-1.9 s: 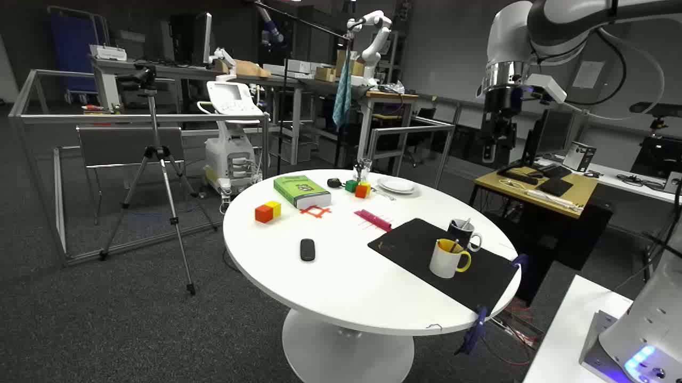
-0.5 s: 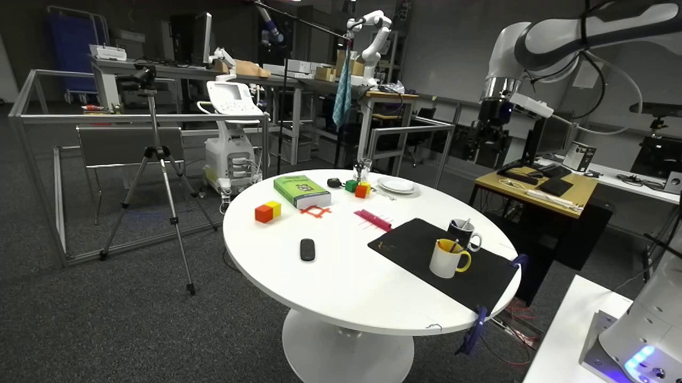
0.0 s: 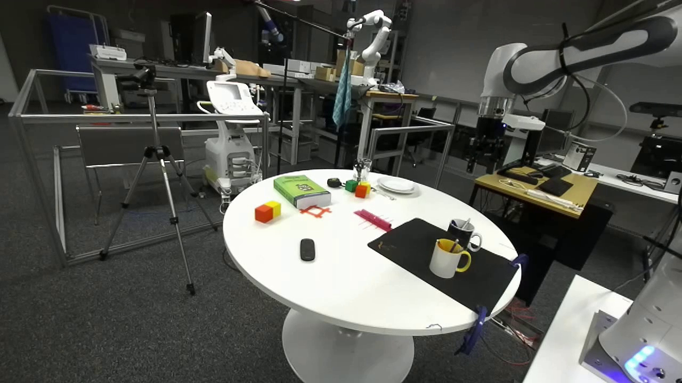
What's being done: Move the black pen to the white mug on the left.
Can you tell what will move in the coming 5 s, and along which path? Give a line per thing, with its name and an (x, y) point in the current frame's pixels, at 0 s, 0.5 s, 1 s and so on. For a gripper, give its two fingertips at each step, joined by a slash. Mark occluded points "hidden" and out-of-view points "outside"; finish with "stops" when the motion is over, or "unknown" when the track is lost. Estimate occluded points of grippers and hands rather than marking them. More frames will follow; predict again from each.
gripper: (488, 174)/(470, 175) (489, 177)/(477, 183) (490, 177)/(485, 184) (484, 175)/(481, 184) (472, 176)/(473, 187) (464, 184)/(467, 194) (465, 195)/(473, 205) (465, 198)/(474, 207) (459, 201)/(470, 212) (452, 209)/(462, 222) (450, 218)/(457, 228)

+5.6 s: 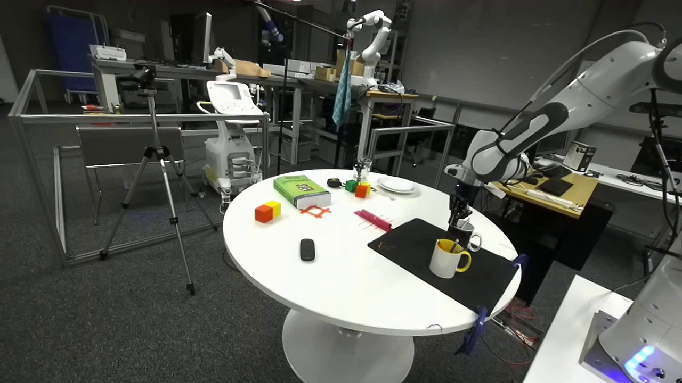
black pen: (457, 233) (458, 230) (457, 214) (455, 199) (454, 198) (451, 213) (451, 220) (448, 228) (444, 236) (444, 246) (444, 251)
gripper: (450, 224)/(452, 225) (450, 222)/(452, 223) (450, 201)/(451, 203) (451, 181)/(453, 182) (451, 180)/(453, 182) (447, 199)/(449, 200) (447, 203)/(448, 204) (444, 211)/(446, 213) (441, 219)/(443, 220) (440, 228)/(442, 230) (440, 236)/(444, 238)

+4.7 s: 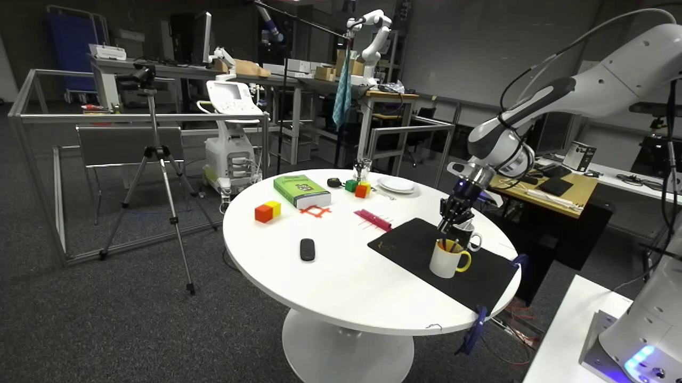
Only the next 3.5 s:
gripper: (441, 231)/(443, 233) (439, 234)/(446, 239) (436, 217)/(453, 228) (449, 197)/(469, 209) (469, 185)/(487, 196) (488, 175)/(502, 183) (507, 167)/(513, 175) (516, 165)/(516, 173)

